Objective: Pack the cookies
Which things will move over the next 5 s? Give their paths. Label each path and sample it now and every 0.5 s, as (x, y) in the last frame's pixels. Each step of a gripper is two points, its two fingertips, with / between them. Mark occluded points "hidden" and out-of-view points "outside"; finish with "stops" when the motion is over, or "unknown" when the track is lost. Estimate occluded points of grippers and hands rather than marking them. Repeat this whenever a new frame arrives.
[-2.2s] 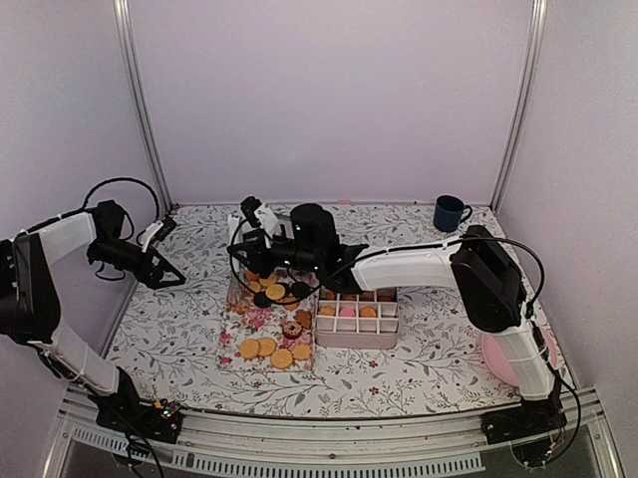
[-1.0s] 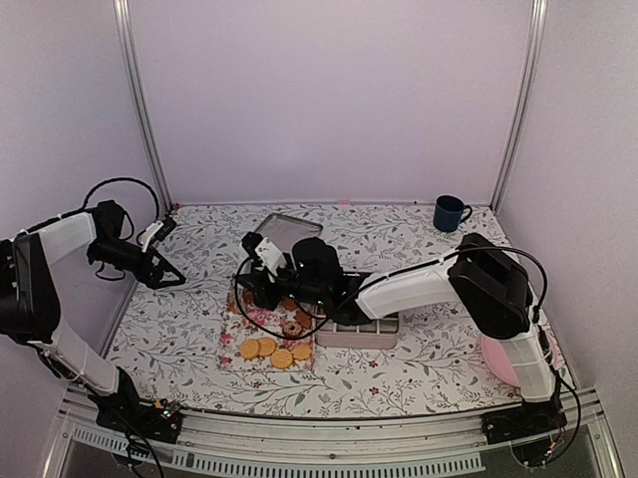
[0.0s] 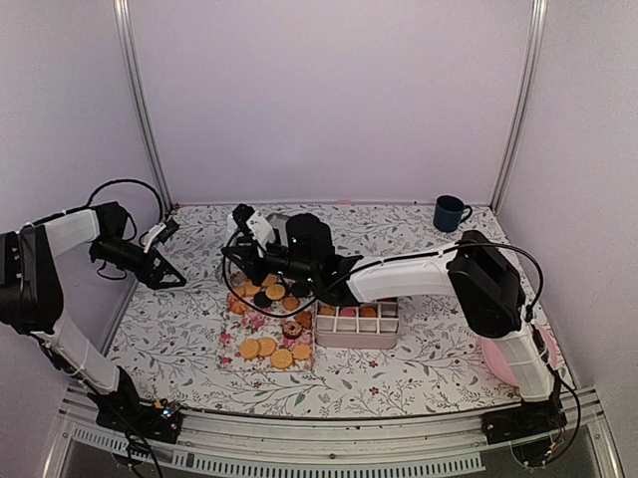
metal tongs with white handle: (237, 261) (242, 272) (247, 274) (249, 274) (248, 281) (239, 283) (223, 288) (204, 293) (198, 293) (196, 294) (184, 301)
orange swirl cookie: (237, 305) (244, 311) (251, 322) (254, 329) stops
robot's left gripper: (173, 271)/(184, 283) (171, 270)/(183, 281) (171, 268)/(183, 280) (171, 267)/(184, 279) (171, 267)/(183, 278) (170, 265)/(183, 277) (197, 279)/(207, 293) (186, 271)/(204, 281) (172, 270)/(193, 279) (185, 276)/(208, 289) (169, 286)/(191, 302)
robot's right gripper: (225, 250)/(230, 243) (233, 270)/(237, 265) (253, 282)/(257, 277) (243, 270)/(253, 259) (242, 293)/(253, 279) (234, 283)/(245, 269) (233, 286)/(241, 276) (249, 283)/(258, 273) (259, 286)/(269, 276) stops

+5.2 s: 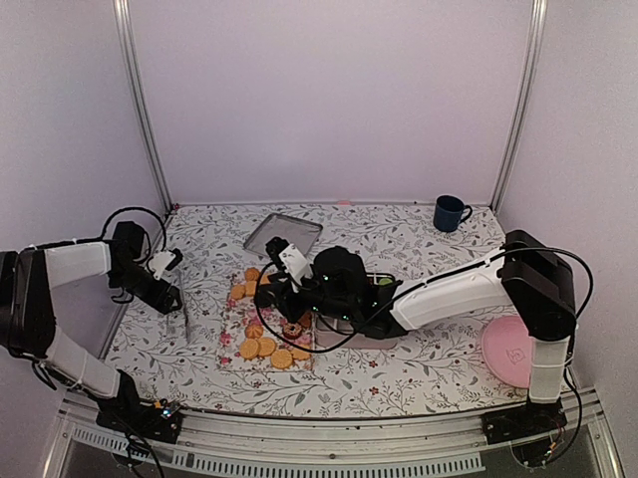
metal tongs with white handle: (178, 304) (164, 309) (162, 310) (166, 308) (198, 278) (223, 261) (227, 266) (230, 268) (237, 273) (252, 276) (259, 288)
robot's left gripper: (159, 294)/(181, 307) (154, 302)/(170, 311) (150, 301)/(162, 306) (161, 309)/(161, 310) (200, 259)/(200, 259) (227, 260)/(227, 261) (233, 266)/(233, 266) (235, 267)/(235, 268) (236, 262)/(235, 268) (212, 243)/(220, 259) (181, 239)/(196, 254)
robot's right gripper: (259, 289)/(269, 280) (259, 284)/(268, 275) (259, 284)/(268, 275) (258, 285)/(269, 275) (245, 288)/(266, 261) (261, 245)/(268, 223) (249, 247)/(254, 233) (241, 255)/(241, 247) (245, 265)/(246, 260) (249, 269)/(255, 260) (240, 299)/(248, 286)

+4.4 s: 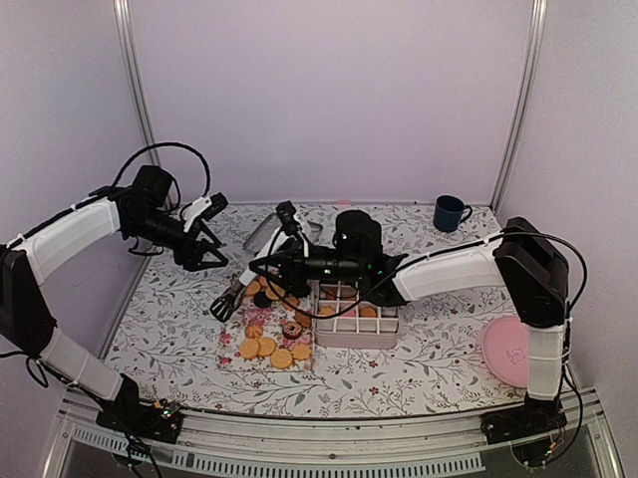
metal tongs with white handle: (251, 275) (258, 287) (265, 299) (269, 304) (267, 297) (270, 303) (272, 307) (273, 308) (274, 308) (269, 305) (257, 299)
robot's left gripper: (219, 246)/(226, 263) (182, 239)/(196, 254) (181, 239)/(196, 254) (182, 239)/(197, 253) (183, 239)/(197, 252) (183, 238)/(197, 252) (183, 237)/(197, 250) (183, 237)/(197, 250) (184, 240)/(197, 253) (192, 253)/(201, 267) (226, 300)/(225, 315)
robot's right gripper: (250, 268)/(256, 259) (241, 296)/(249, 283) (240, 307)/(249, 292) (242, 312)/(251, 297) (233, 295)/(242, 279) (242, 307)/(250, 291) (250, 310)/(259, 294) (255, 312)/(265, 297) (267, 326)/(277, 310) (265, 313)/(273, 302) (259, 301)/(266, 292)

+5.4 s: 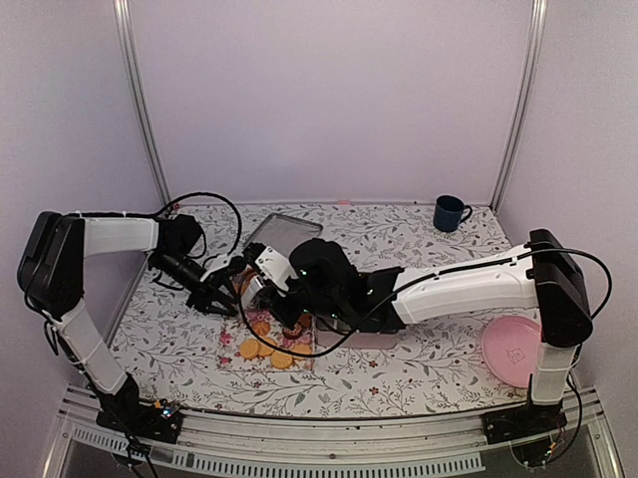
metal tongs with white handle: (251, 297) (249, 297) (251, 291) (256, 294) (260, 292) (262, 290) (267, 280) (263, 285) (265, 295) (266, 298) (269, 302)
robot's left gripper: (239, 303)/(236, 314) (241, 315)/(240, 318) (243, 314)/(243, 314) (247, 320)/(247, 320) (250, 319)/(250, 319) (250, 318)/(250, 318) (247, 284)/(243, 300) (210, 244)/(216, 268) (194, 231)/(208, 257) (197, 236)/(210, 260) (198, 236)/(211, 260)
robot's right gripper: (258, 292)/(264, 284) (260, 290)/(267, 282) (267, 300)/(285, 278) (266, 281)/(278, 256) (256, 289)/(262, 269) (255, 284)/(258, 272) (256, 274)/(262, 266) (249, 283)/(257, 273) (249, 294)/(257, 283) (249, 298)/(259, 285) (245, 303)/(256, 289)

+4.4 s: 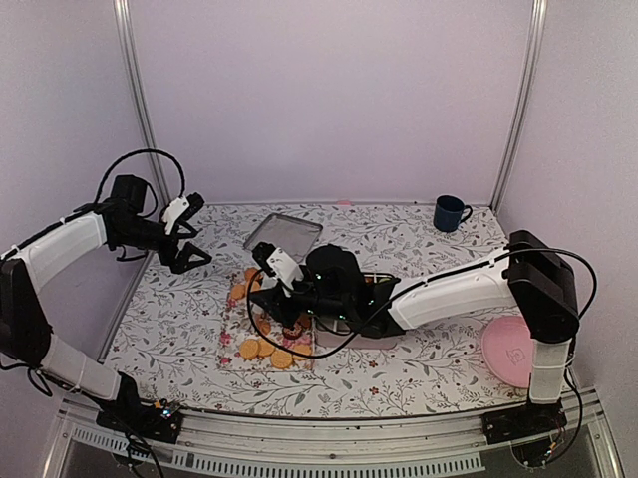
metal tongs with white handle: (265, 298) (268, 302) (271, 305) (273, 302) (273, 298) (288, 275) (330, 272) (378, 277) (397, 280) (388, 267) (323, 240)
orange swirl cookie: (261, 327) (262, 327) (263, 328) (265, 328) (269, 328) (284, 304) (323, 301) (369, 307) (389, 310) stops
robot's right gripper: (249, 297)/(259, 285) (245, 300)/(256, 287) (246, 301)/(258, 287) (252, 298)/(265, 286) (253, 293)/(265, 284) (260, 270)/(271, 260) (348, 250)/(360, 241) (385, 259)/(397, 252) (386, 260)/(400, 253) (383, 257)/(398, 249) (312, 226)/(326, 216)

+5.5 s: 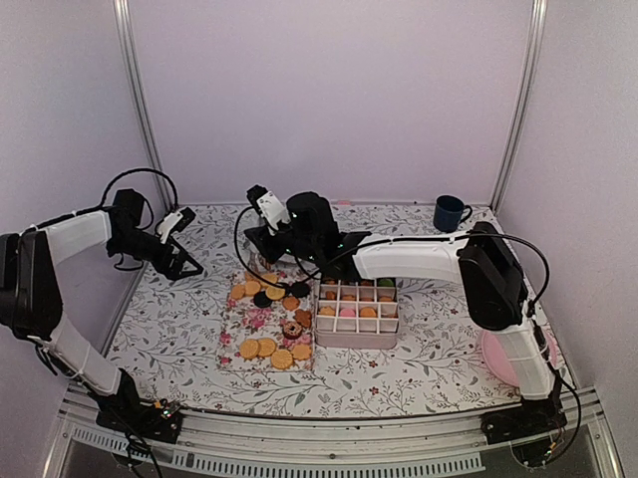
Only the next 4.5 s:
metal tongs with white handle: (260, 243) (256, 246) (255, 246) (258, 250) (260, 255) (261, 251) (284, 237) (323, 263) (338, 279) (343, 287)
orange swirl cookie: (252, 274) (252, 274) (252, 274) (252, 274) (251, 274) (249, 268) (271, 260) (306, 290) (319, 310) (324, 321)
robot's right gripper: (248, 231)/(259, 222) (245, 232)/(256, 224) (244, 230)/(254, 223) (241, 232)/(251, 225) (245, 256)/(255, 246) (245, 245)/(254, 237) (261, 220)/(271, 211) (316, 255)/(326, 245) (328, 276)/(338, 267) (327, 277)/(340, 266)

